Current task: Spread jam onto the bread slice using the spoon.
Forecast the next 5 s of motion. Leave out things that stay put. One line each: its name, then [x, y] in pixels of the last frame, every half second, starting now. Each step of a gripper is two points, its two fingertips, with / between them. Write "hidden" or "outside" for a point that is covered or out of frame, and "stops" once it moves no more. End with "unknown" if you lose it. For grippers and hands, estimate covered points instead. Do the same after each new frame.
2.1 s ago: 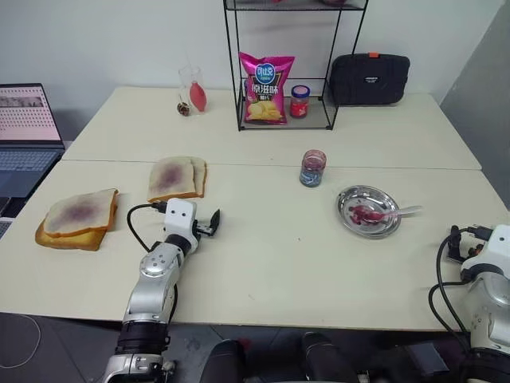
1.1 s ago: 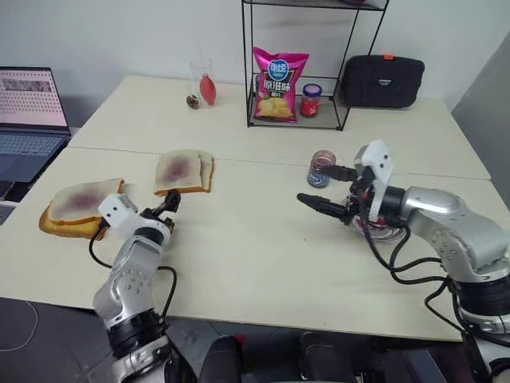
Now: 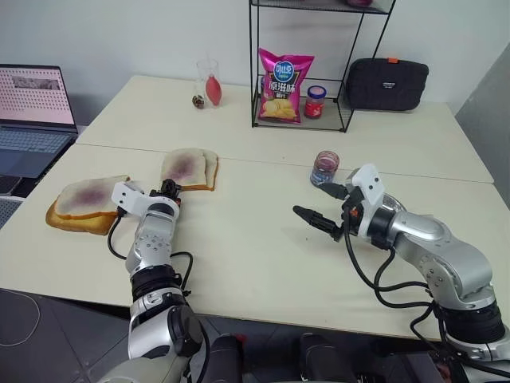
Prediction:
purple-stained bread slice: [183, 170] [181, 168] [211, 123] [201, 139] [181, 173] [180, 173] [187, 177] [231, 204] [268, 225] stops
purple-stained bread slice: [193, 171] [192, 170] [201, 137] [204, 147] [191, 170] stops
left gripper: [170, 180]/[172, 189] [166, 177]/[170, 184] [190, 116]/[190, 126] [184, 139]/[187, 147] [166, 186]/[173, 193] [160, 180]/[167, 189] [165, 177]/[171, 183] [217, 198]/[222, 203] [260, 211]/[264, 216] [264, 196]/[269, 204] [260, 181]/[271, 202]
right gripper: [316, 184]/[292, 207] [322, 182]/[297, 203] [335, 187]/[309, 208] [340, 186]/[312, 206] [341, 186]/[312, 205] [339, 187]/[311, 206] [341, 188]/[312, 207] [346, 197]/[318, 218] [350, 206]/[322, 228] [351, 214]/[322, 236] [369, 219]/[339, 235]

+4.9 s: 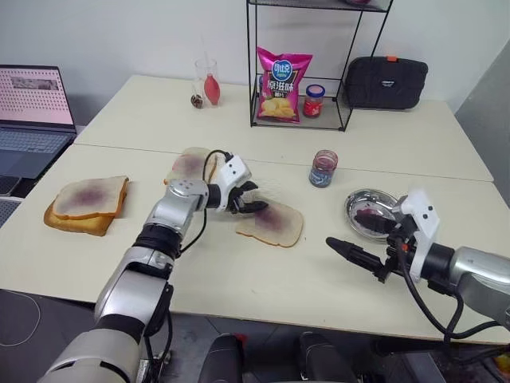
purple-stained bread slice: [191, 168] [191, 168] [184, 172] stops
clear plastic spoon: [399, 219] [399, 219] [390, 213] [391, 213] [393, 212] [395, 210] [382, 185] [340, 141] [324, 146] [322, 151] [326, 148]
left gripper: [258, 187]/[269, 205] [267, 158]/[280, 190] [287, 188]/[299, 223] [284, 191]/[297, 225] [284, 191]/[297, 226] [284, 189]/[297, 224] [276, 183]/[292, 215] [261, 168]/[283, 195] [254, 165]/[277, 190] [256, 166]/[278, 192] [260, 169]/[281, 196]
right gripper: [355, 217]/[326, 239] [426, 226]/[391, 219] [408, 191]/[411, 204] [393, 190]/[397, 207] [395, 189]/[401, 207] [403, 190]/[407, 204] [388, 165]/[393, 177] [338, 116]/[344, 130] [317, 128]/[324, 140] [318, 133]/[325, 144] [329, 125]/[334, 138]

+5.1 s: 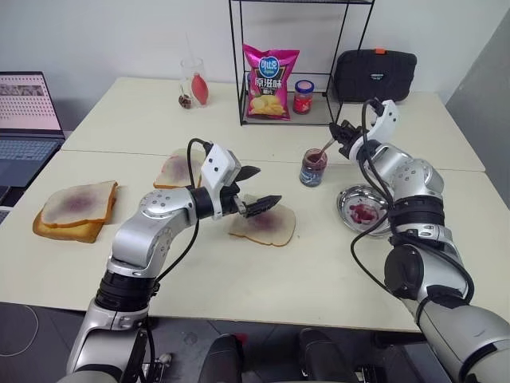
clear plastic spoon: [327, 147] [328, 138] [330, 128] [270, 164] [255, 198] [268, 197] [263, 183] [270, 194] [277, 203] [290, 184] [386, 182]
left gripper: [261, 170]/[282, 196] [256, 168]/[277, 194] [250, 167]/[271, 194] [206, 219]/[233, 245] [198, 227]/[231, 250] [202, 220]/[235, 244] [202, 217]/[233, 241] [204, 218]/[235, 242] [207, 214]/[238, 239] [219, 199]/[245, 228] [280, 179]/[288, 218]
right gripper: [331, 124]/[336, 137] [336, 116]/[341, 129] [342, 106]/[346, 120] [270, 138]/[277, 153] [246, 175]/[255, 189] [260, 175]/[269, 190] [262, 156]/[269, 172] [269, 171]/[275, 184] [276, 182]/[281, 195] [292, 156]/[298, 172] [394, 158]/[397, 173]

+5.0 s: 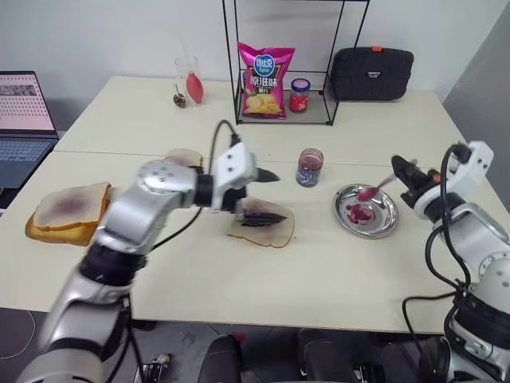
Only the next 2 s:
clear plastic spoon: [386, 182] [390, 205] [391, 207] [390, 210] [390, 212]
left gripper: [280, 179]/[288, 218] [308, 190]/[314, 227] [301, 189]/[307, 226] [290, 185]/[298, 221] [279, 181]/[288, 215]
right gripper: [394, 158]/[397, 173] [398, 184]/[401, 198] [406, 183]/[410, 198] [414, 182]/[418, 198] [422, 181]/[426, 199]

